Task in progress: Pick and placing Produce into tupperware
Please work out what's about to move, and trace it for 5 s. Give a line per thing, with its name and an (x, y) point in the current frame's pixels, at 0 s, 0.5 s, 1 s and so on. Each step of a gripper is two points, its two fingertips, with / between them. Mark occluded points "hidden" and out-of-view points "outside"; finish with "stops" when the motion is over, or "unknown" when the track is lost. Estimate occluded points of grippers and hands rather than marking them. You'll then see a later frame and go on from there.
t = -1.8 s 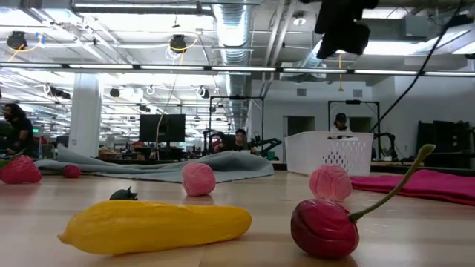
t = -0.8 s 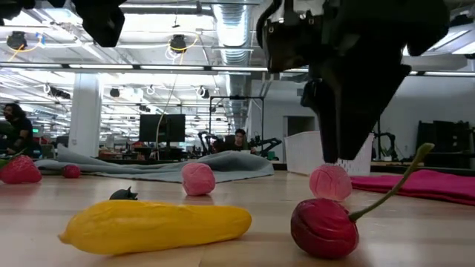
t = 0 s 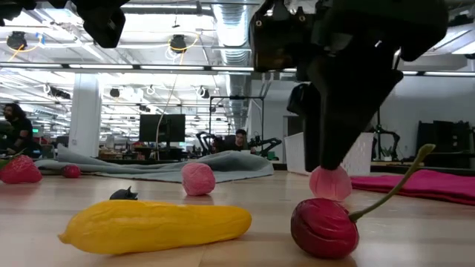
pink toy fruit: (330, 183) (330, 183) (331, 183) (301, 147) (299, 116) (297, 85) (302, 110) hidden hidden hidden hidden
robot's right gripper: (330, 170)/(313, 172) (334, 173)/(318, 174) (340, 191)/(328, 190) (308, 150)/(303, 153) (301, 96)/(300, 98) (294, 83)/(296, 85) (295, 108)/(301, 110) (296, 127)/(312, 130) (285, 86)/(303, 97) outside/(229, 24) (226, 21)/(225, 61)

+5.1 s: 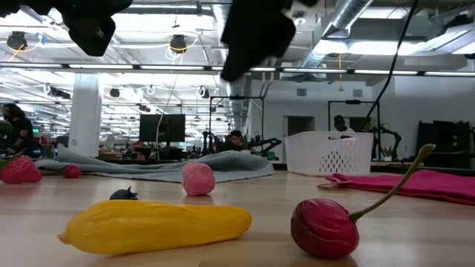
red cherry with stem: (329, 225) (329, 225) (329, 225) (329, 226) (328, 226) (313, 226) (294, 225) (301, 223) (305, 221) (308, 219) (319, 212)
robot's left gripper: outside (132, 7)/outside (131, 15)/outside (132, 19)/outside (132, 21)/outside (132, 21)/outside (131, 22)/outside (125, 18)/outside stops
robot's right gripper: (235, 47)/(230, 81) (241, 77)/(230, 108) (321, 123)/(293, 145) (458, 133)/(359, 162) (462, 181)/(376, 184) (403, 187)/(400, 187) (395, 157)/(364, 167) (364, 168)/(331, 173) (449, 147)/(361, 167) (362, 127)/(317, 151) outside/(361, 237)

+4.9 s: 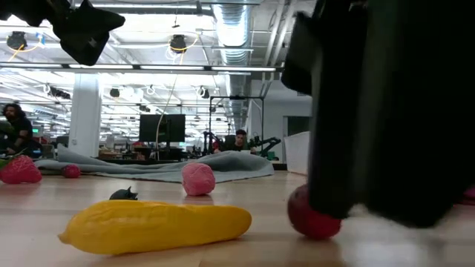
red cherry with stem: (318, 212) (323, 211) (323, 211) (323, 211) (323, 211) (316, 207) (295, 114) (292, 88) (300, 105) (307, 119) hidden
robot's left gripper: (124, 20)/outside (124, 21)/outside (125, 22)/outside (124, 24)/outside (125, 26)/outside (125, 27)/outside (125, 28)/outside (128, 41)/(109, 12) (129, 43)/(111, 15) (119, 39)/(96, 5) (118, 39)/(96, 5)
robot's right gripper: (443, 240)/(345, 221) (471, 262)/(385, 234) (442, 184)/(391, 178) (399, 205)/(370, 192) (411, 239)/(383, 222) (368, 228)/(367, 227) (314, 115)/(314, 115) (298, 45)/(298, 45) (304, 72)/(304, 72) (314, 122)/(315, 122) (309, 124)/(317, 125)

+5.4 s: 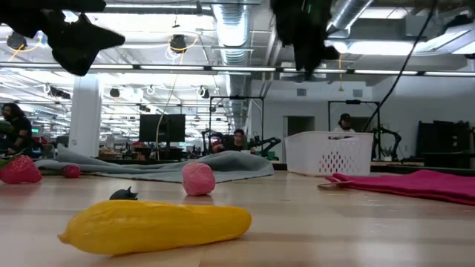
pink toy fruit: (198, 179) (198, 179) (198, 179) (198, 179) (198, 179) (198, 179) (198, 179) (198, 179) (201, 180) (204, 181) (211, 175)
robot's left gripper: (124, 37)/(105, 7) outside outside (163, 34)/(156, 10) (182, 57)/(177, 35) (157, 105)/(154, 85) (182, 139)/(176, 132) (196, 153)/(190, 149) (201, 181)/(196, 182) (206, 178)/(204, 177) (207, 177)/(206, 176)
robot's right gripper: (298, 70)/(305, 77) outside outside outside outside outside stops

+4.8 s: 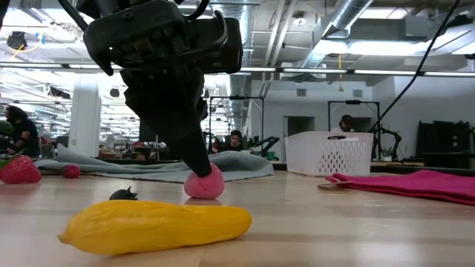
pink toy fruit: (204, 182) (228, 149) (268, 71) hidden hidden hidden hidden (311, 99) hidden hidden hidden
robot's left gripper: (205, 179)/(203, 178) (229, 153)/(228, 152) (274, 5)/outside outside outside outside (285, 38)/(287, 33) (308, 99)/(311, 95) (304, 139)/(309, 134) (312, 125)/(324, 112) (304, 77)/(315, 66)

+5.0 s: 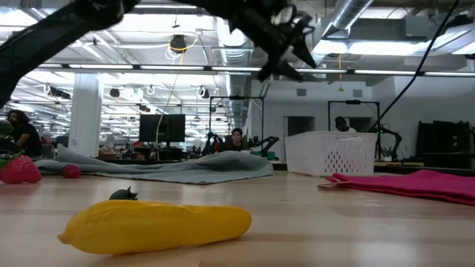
robot's left gripper: (304, 77)/(315, 66) (257, 21)/(265, 13) outside outside outside outside outside outside outside outside outside
robot's right gripper: outside outside outside outside outside (242, 59)/(233, 77) (252, 197)/(231, 191) (228, 220)/(217, 210) (212, 262)/(209, 256) outside outside

